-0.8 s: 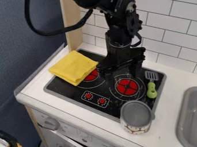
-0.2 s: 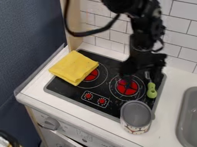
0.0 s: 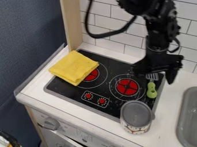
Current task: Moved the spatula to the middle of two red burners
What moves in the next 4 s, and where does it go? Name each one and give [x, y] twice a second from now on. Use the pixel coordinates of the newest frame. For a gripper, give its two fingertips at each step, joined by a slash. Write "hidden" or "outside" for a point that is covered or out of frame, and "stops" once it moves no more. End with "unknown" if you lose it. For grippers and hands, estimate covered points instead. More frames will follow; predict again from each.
green-handled grey spatula: [152, 84] [152, 84] [152, 84] [151, 83] [152, 80] [120, 81] [97, 86] [90, 97] [91, 97]
black robot gripper: [140, 87]/[170, 84] [142, 94]/[168, 91] [144, 99]/[164, 95] [148, 98]/[162, 96] [151, 95]/[164, 92] [123, 97]/[135, 92] [103, 103]/[113, 95] [97, 112]/[105, 103] [98, 112]/[107, 103]

